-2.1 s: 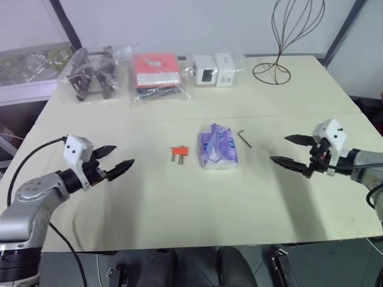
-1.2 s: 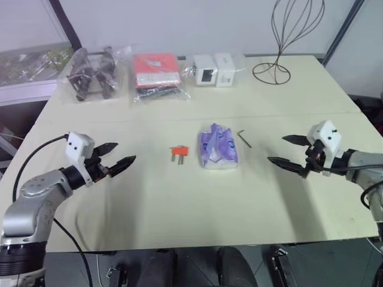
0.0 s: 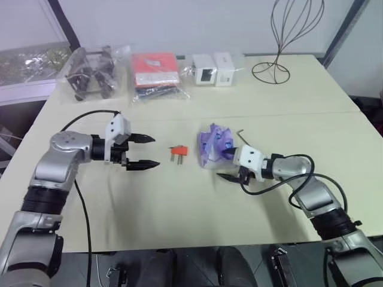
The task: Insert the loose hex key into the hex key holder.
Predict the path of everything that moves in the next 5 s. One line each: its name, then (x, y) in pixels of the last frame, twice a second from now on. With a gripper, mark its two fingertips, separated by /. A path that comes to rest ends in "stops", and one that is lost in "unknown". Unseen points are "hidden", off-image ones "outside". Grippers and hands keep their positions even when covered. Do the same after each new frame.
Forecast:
purple tissue pack: (217, 147) (232, 137) (301, 107) (308, 128) (306, 128) (305, 129) (304, 128) (302, 127) (300, 127) stops
orange hex key holder: (180, 152) (180, 152) (180, 152) (180, 152) (177, 152) (175, 152) (175, 152) (173, 152) (172, 152) stops
metal hex key: (244, 138) (244, 138) (244, 138) (244, 138) hidden hidden (238, 137) (236, 137) stops
left gripper: (156, 141)/(160, 164) (161, 140)/(167, 163) (174, 132)/(182, 154) (184, 127)/(194, 148) (162, 134)/(172, 156) (140, 141)/(150, 163) (135, 146)/(148, 168) (133, 150)/(148, 171) (135, 150)/(149, 171) (136, 150)/(150, 171) (138, 152)/(152, 173)
right gripper: (222, 151)/(216, 174) (237, 147)/(234, 153) (299, 112)/(294, 118) (328, 118)/(296, 137) (262, 122)/(242, 143) (197, 126)/(187, 149) (183, 136)/(178, 158) (176, 145)/(174, 160) (177, 145)/(174, 156) (180, 138)/(175, 160) (176, 143)/(172, 158)

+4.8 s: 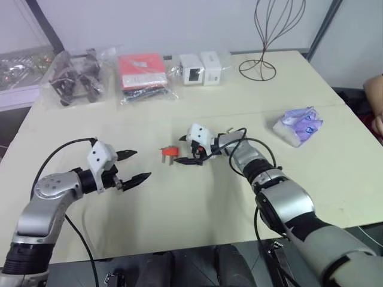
orange hex key holder: (170, 152) (170, 148) (176, 125) (181, 111) (181, 111) (182, 111) (181, 112) (178, 115) (175, 114) (177, 130) (177, 142)
left gripper: (138, 152)/(151, 173) (141, 148)/(155, 168) (155, 122)/(167, 140) (171, 106)/(180, 122) (177, 107)/(185, 118) (183, 108)/(190, 114) (185, 110)/(191, 115) (183, 113)/(188, 117) (181, 112)/(185, 116) (182, 128)/(186, 132) (182, 140)/(187, 145)
right gripper: (178, 139)/(173, 160) (175, 142)/(173, 152) (180, 118)/(180, 126) (183, 103)/(186, 111) (184, 103)/(187, 112) (185, 103)/(189, 113) (193, 101)/(194, 115) (210, 92)/(205, 114) (233, 94)/(219, 118) (232, 114)/(223, 128) (229, 132)/(227, 134)

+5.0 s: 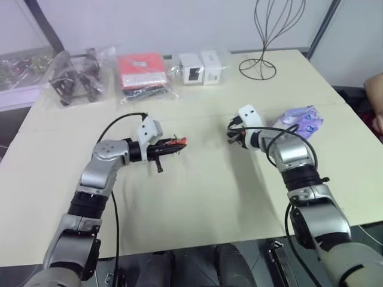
orange hex key holder: (177, 142) (175, 139) (198, 105) (205, 104) (205, 101) (205, 102) (203, 100) (199, 116) (203, 114) (201, 115) (201, 107)
metal hex key: (234, 136) (224, 105) (215, 66) (210, 72) (208, 75) (210, 78) (212, 76) (209, 94) (211, 91) (211, 95) (209, 91)
left gripper: (182, 140)/(187, 145) (180, 136)/(185, 141) (203, 104)/(208, 108) (210, 103)/(215, 107) (210, 100)/(215, 103) (210, 101)/(215, 104) (208, 99)/(213, 102) (204, 115)/(208, 119) (209, 113)/(213, 117) (205, 114)/(210, 119) (205, 108)/(210, 112)
right gripper: (229, 132)/(227, 134) (221, 98)/(220, 101) (215, 53)/(212, 54) (211, 60)/(208, 61) (209, 63)/(207, 64) (210, 66)/(208, 67) (214, 64)/(211, 65) (211, 84)/(209, 85) (212, 83)/(209, 84) (213, 88)/(210, 90) (210, 98)/(199, 102)

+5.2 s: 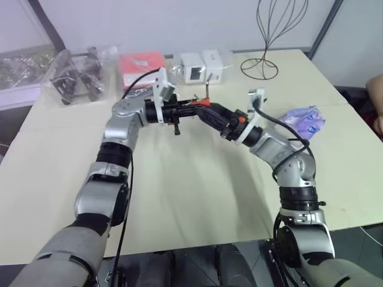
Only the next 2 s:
orange hex key holder: (201, 103) (200, 115) (200, 117) (200, 117) (198, 120)
metal hex key: (208, 89) (206, 103) (206, 105) (208, 108) (203, 120)
left gripper: (206, 105)/(211, 108) (205, 115)/(209, 119) (205, 116)/(210, 120) (204, 116)/(209, 121) (203, 119)/(207, 123)
right gripper: (209, 103)/(194, 108) (217, 97)/(205, 100) (207, 99)/(201, 101) (208, 100)/(203, 103) (218, 114)/(207, 130)

